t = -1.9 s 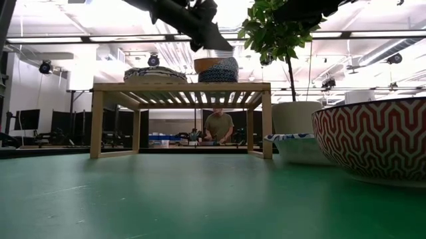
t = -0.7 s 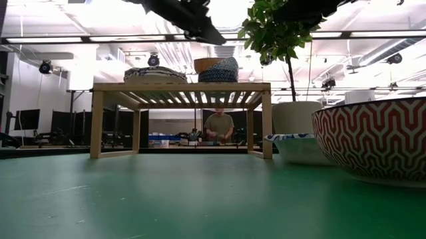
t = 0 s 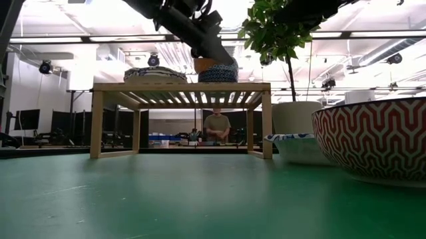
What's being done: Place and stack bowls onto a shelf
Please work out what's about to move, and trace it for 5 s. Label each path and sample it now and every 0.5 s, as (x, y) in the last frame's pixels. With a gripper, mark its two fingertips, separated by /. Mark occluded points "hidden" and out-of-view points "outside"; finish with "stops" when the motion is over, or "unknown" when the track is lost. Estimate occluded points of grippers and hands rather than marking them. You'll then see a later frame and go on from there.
robot's left gripper: (228, 63)/(231, 61) (214, 51)/(214, 51) (208, 63)/(208, 63) (209, 62)/(209, 63) (215, 57)/(215, 57) (217, 59)/(217, 59) (216, 59)/(217, 58) (206, 33)/(207, 31) (180, 29)/(180, 25) (160, 30)/(160, 27) (150, 33)/(151, 31)
robot's right gripper: (273, 19)/(273, 19) (273, 19)/(273, 19) (273, 19)/(273, 19) (273, 19)/(273, 19) (273, 19)/(273, 19) (273, 19)/(273, 19) (268, 15)/(268, 15) (255, 20)/(255, 20) (227, 20)/(227, 20) (201, 33)/(201, 33) (219, 62)/(219, 62)

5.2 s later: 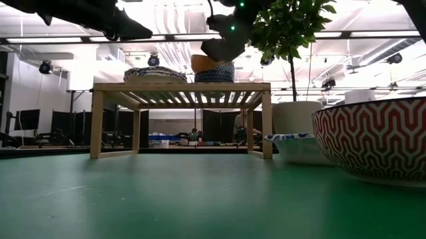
orange patterned bowl: (211, 64) (212, 64) (211, 65) (211, 65) (211, 65) (215, 63) (220, 62) (219, 66) (215, 63) (211, 61) (211, 61)
robot's left gripper: (151, 35)/(151, 33) (151, 34)/(152, 32) (151, 34)/(152, 32) (151, 34)/(152, 32) (151, 34)/(152, 32) (151, 34)/(152, 32) (151, 34)/(152, 33) (151, 35)/(151, 33) (151, 38)/(151, 35) (155, 20)/(153, 12) (183, 18)/(185, 14)
robot's right gripper: (222, 66)/(222, 66) (220, 70)/(220, 70) (216, 61)/(216, 61) (203, 51)/(205, 51) (194, 56)/(200, 55) (199, 58)/(199, 58) (207, 57)/(207, 57) (204, 63)/(207, 62) (208, 28)/(211, 27) outside (258, 8)/(258, 9)

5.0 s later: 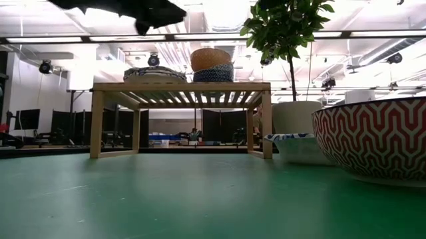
blue and white scalloped bowl: (313, 149) (313, 149) (313, 149) (313, 149) (313, 149) (313, 149) (313, 149) (310, 145) (279, 111) (219, 30) (164, 15)
robot's left gripper: (183, 18)/(185, 14) (209, 51)/(209, 51) (210, 49)/(211, 49) (173, 30)/(173, 30) (167, 37)/(167, 37) (170, 43)/(170, 43) (176, 37)/(176, 37) (178, 39)/(178, 39) (161, 10)/(161, 10) (143, 4)/(143, 4) (120, 2)/(120, 2)
robot's right gripper: (258, 8)/(258, 9) (261, 23)/(261, 25) (262, 28)/(263, 30) (265, 37)/(265, 39) (280, 58)/(281, 59) (324, 97)/(321, 99) (333, 138)/(336, 137) (325, 141)/(326, 141) (290, 93)/(290, 93) (234, 17)/(234, 17) (190, 7)/(190, 7)

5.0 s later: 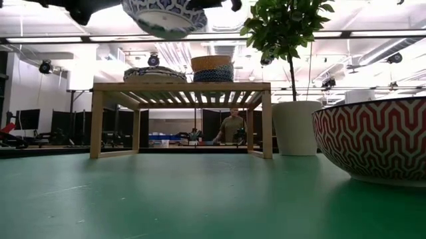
blue and white scalloped bowl: (164, 15) (156, 41) (155, 64) (156, 72) stops
red patterned bowl: (389, 141) (389, 141) (389, 141) (389, 141) (389, 141) (389, 141) (389, 141) (389, 141) (381, 139) (317, 105) (211, 36)
robot's left gripper: (120, 2)/(120, 2) outside outside outside outside outside outside outside stops
robot's right gripper: (190, 7)/(190, 7) (180, 31)/(180, 31) (175, 41)/(178, 42) (178, 35)/(185, 37) (190, 17)/(196, 29) (273, 36)/(287, 47) (331, 26)/(353, 41) (331, 83)/(351, 94) (330, 122)/(340, 126) (315, 98)/(316, 99) outside

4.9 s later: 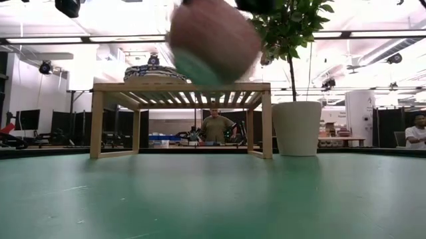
red patterned bowl: (214, 41) (197, 16) (200, 26) (208, 45) (210, 54) stops
robot's left gripper: outside outside outside outside outside outside outside (158, 15)/(158, 15) (186, 53)/(186, 53) (192, 63)/(192, 63) (193, 60)/(193, 60)
robot's right gripper: (190, 2)/(191, 2) outside (202, 28)/(202, 28) (205, 42)/(205, 42) (204, 45)/(207, 45) (204, 9)/(207, 10) (228, 8)/(229, 8) (250, 23)/(250, 23) (239, 49)/(239, 49) (231, 70)/(231, 70) (232, 66)/(232, 66)

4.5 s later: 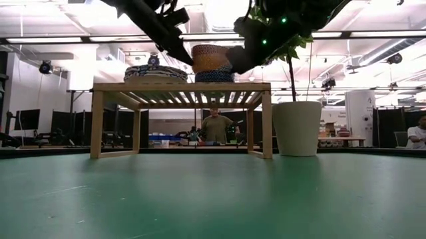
robot's left gripper: (192, 63)/(192, 63) (193, 60)/(193, 60) (192, 61)/(192, 61) (194, 58)/(194, 58) (186, 59)/(186, 59) (189, 68)/(189, 68) (191, 67)/(191, 67) (180, 42)/(180, 42) (132, 6)/(132, 6) (94, 2)/(94, 2) (81, 15)/(81, 15)
robot's right gripper: (231, 70)/(231, 70) (232, 66)/(232, 66) (232, 69)/(232, 69) (226, 60)/(226, 60) (233, 59)/(233, 59) (230, 73)/(230, 73) (225, 70)/(225, 70) (235, 54)/(235, 54) (272, 44)/(272, 44) (308, 48)/(308, 48) (325, 55)/(325, 55)

